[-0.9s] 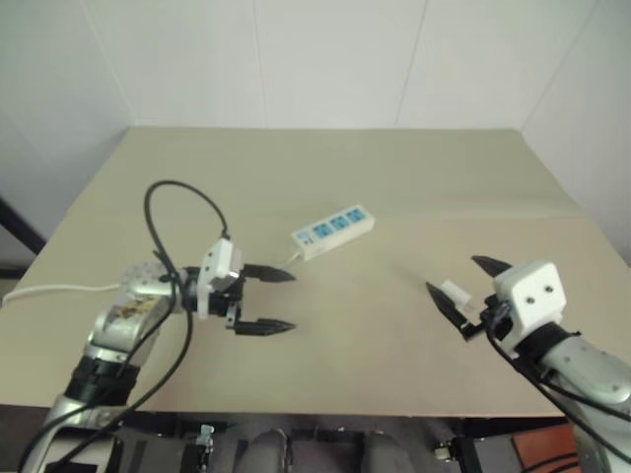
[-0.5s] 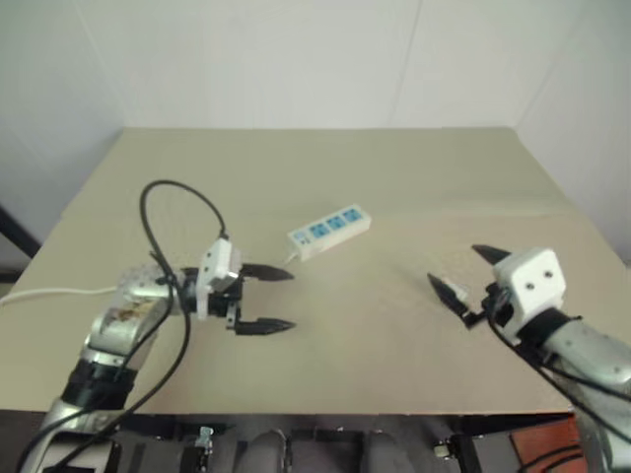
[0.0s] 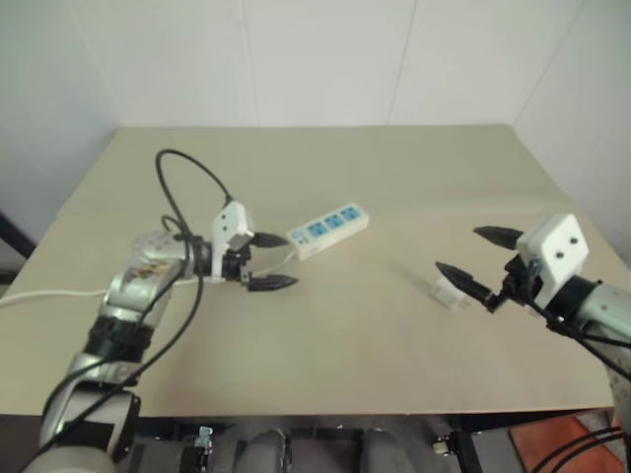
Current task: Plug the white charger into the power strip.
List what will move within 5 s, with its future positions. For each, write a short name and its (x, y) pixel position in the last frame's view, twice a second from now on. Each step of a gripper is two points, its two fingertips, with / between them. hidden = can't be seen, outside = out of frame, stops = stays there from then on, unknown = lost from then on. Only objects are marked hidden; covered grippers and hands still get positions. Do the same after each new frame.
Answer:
white power strip with blue sockets: (331, 232) (331, 232) (333, 245) (332, 274) (333, 276) (333, 278) (333, 281) (331, 283) (342, 300) (349, 312) (349, 312)
left gripper: (290, 242)/(299, 281) (266, 244)/(282, 270) (275, 264)/(283, 278) (273, 290)/(274, 296) (287, 279)/(291, 298) (301, 268)/(309, 300) (305, 266)/(314, 301) (302, 269)/(311, 301) (312, 281)/(317, 316) (319, 289)/(323, 326) (319, 289)/(323, 327)
right gripper: (473, 230)/(435, 262) (465, 220)/(430, 255) (464, 222)/(430, 259) (463, 225)/(430, 261) (460, 223)/(427, 259) (456, 221)/(423, 256) (453, 219)/(420, 255) (451, 217)/(419, 254) (454, 219)/(423, 246) (445, 251)/(423, 266) (440, 283)/(428, 298)

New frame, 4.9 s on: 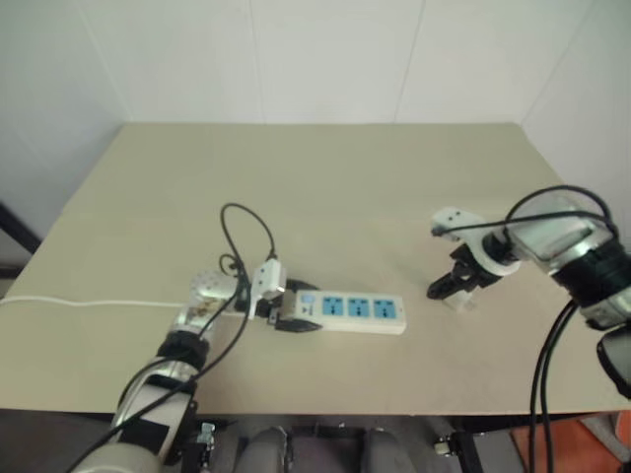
white charger: (454, 294) (454, 294) (412, 243) (368, 232) (332, 271) (323, 289) (327, 291) (330, 296) (334, 301) stops
left gripper: (319, 289)/(323, 326) (318, 291)/(322, 328) (318, 291)/(322, 328) (318, 290)/(322, 328) (316, 290)/(321, 329) (315, 291)/(321, 330) (314, 292)/(321, 331) (317, 296)/(323, 334) (319, 299)/(324, 337) (318, 300)/(323, 338) (316, 301)/(321, 342)
right gripper: (440, 281)/(428, 296) (443, 290)/(431, 305) (401, 232)/(391, 247) (358, 216)/(350, 230) (323, 255)/(316, 270) (314, 276)/(308, 293) (318, 278)/(312, 294) (321, 283)/(316, 300) (325, 288)/(320, 306) (334, 288)/(331, 311) (340, 287)/(337, 320)

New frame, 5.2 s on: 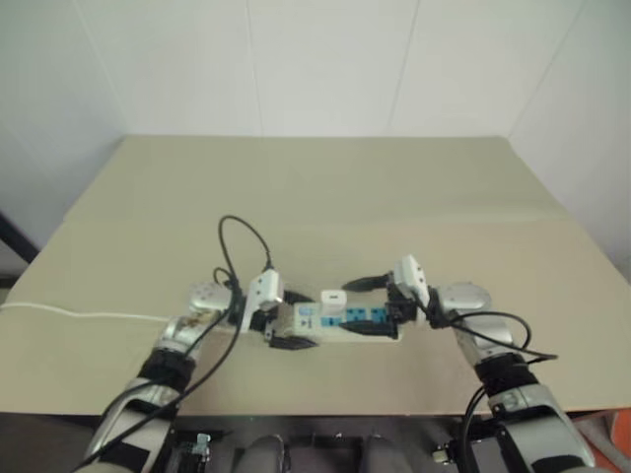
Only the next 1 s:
left gripper: (315, 302)/(319, 345) (281, 284)/(279, 330) (241, 272)/(246, 316)
right gripper: (341, 287)/(337, 325) (412, 252)/(404, 295) (479, 283)/(465, 324)

